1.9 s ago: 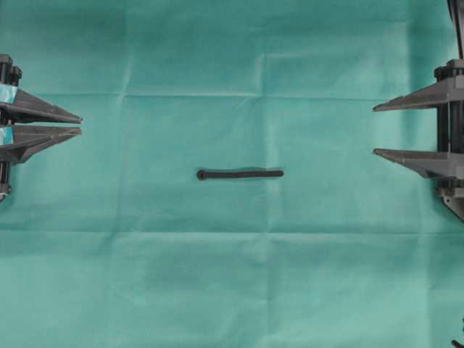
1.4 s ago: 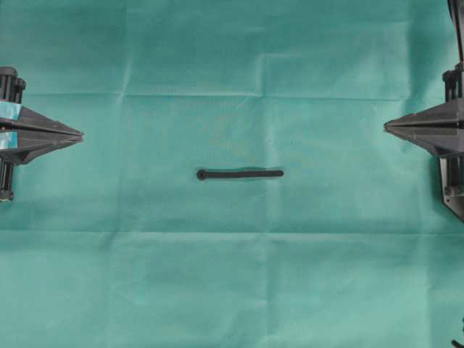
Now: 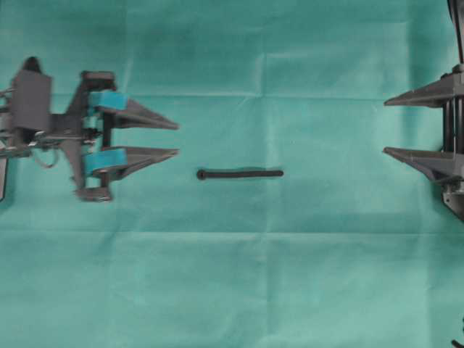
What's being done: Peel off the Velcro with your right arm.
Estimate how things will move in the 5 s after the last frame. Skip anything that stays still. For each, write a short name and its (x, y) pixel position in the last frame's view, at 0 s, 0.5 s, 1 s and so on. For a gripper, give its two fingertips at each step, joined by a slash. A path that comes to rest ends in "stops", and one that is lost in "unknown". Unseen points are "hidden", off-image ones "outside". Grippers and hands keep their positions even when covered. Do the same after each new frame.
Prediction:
black Velcro strap: (240, 174) (240, 174) (240, 174) (240, 174) (240, 174) (240, 174) (240, 174) (241, 171) (243, 167) (242, 165) (239, 158)
robot's left gripper: (182, 127)/(181, 157) (234, 123)/(235, 152) (243, 137)/(243, 164) (243, 152)/(244, 176) (247, 164)/(248, 186) (245, 171)/(246, 192) (244, 174)/(245, 188) (239, 177)/(239, 182) (244, 171)/(244, 176) (240, 172)/(240, 178) (237, 165)/(238, 170)
robot's right gripper: (394, 149)/(392, 109) (394, 150)/(392, 110) (396, 152)/(394, 112) (396, 152)/(394, 112) (395, 153)/(394, 113) (395, 153)/(394, 114) (395, 153)/(394, 114) (398, 153)/(396, 114) (401, 155)/(399, 114) (401, 153)/(400, 108) (369, 160)/(369, 115)

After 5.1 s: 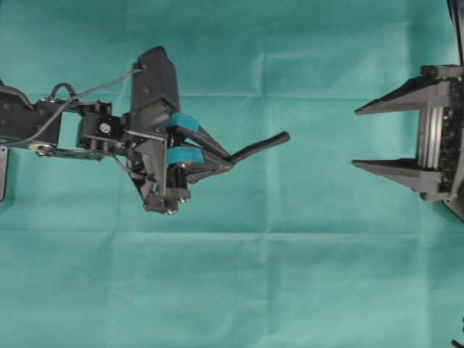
black Velcro strap: (238, 156) (235, 153) (233, 150) stops
robot's left gripper: (237, 163)/(238, 168) (234, 154)/(235, 159) (232, 155)/(233, 159) stops
robot's right gripper: (360, 160)/(361, 116) (332, 155)/(333, 113) (310, 148)/(312, 105) (296, 150)/(297, 109) (291, 135)/(291, 125) (290, 132)/(291, 121) (283, 126)/(283, 115) (283, 126)/(284, 116) (286, 128)/(286, 117) (287, 127)/(287, 116) (287, 123)/(288, 112)

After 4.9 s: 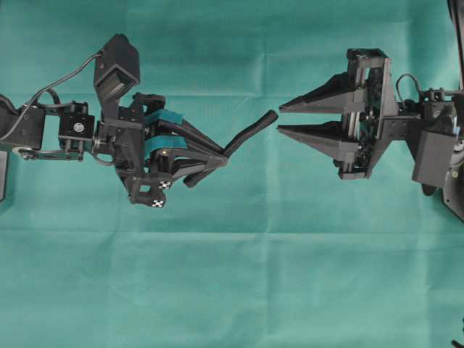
black Velcro strap: (231, 149) (230, 147) (230, 145) (228, 145) (228, 146) (228, 144) (229, 136) stops
robot's left gripper: (229, 154)/(230, 158) (230, 152)/(230, 157) (230, 150)/(230, 154) (228, 150)/(229, 155) (227, 151)/(228, 155) (228, 150)/(228, 154) (229, 141)/(229, 145) stops
robot's right gripper: (287, 123)/(288, 112) (287, 123)/(288, 112) (287, 123)/(287, 113) (281, 124)/(282, 113) (282, 120)/(283, 109) (279, 121)/(280, 111) (282, 121)/(282, 111) (276, 125)/(276, 115) (275, 123)/(275, 113) (273, 118)/(274, 107) (271, 116)/(271, 109)

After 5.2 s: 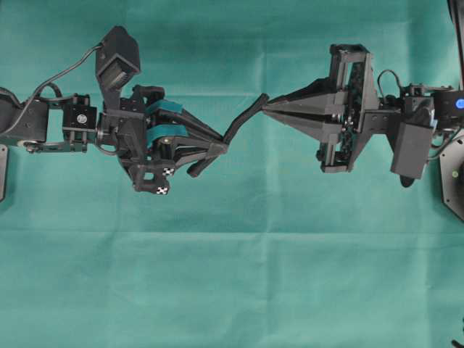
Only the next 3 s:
black Velcro strap: (229, 135) (229, 135) (229, 134) (231, 136) (233, 137) (233, 142) (233, 144)
robot's right gripper: (271, 111)/(271, 110) (271, 111)/(271, 111) (266, 125)/(266, 124) (263, 138)/(263, 138) (252, 153)/(252, 153) (244, 168)/(244, 168) (235, 184)/(235, 184)

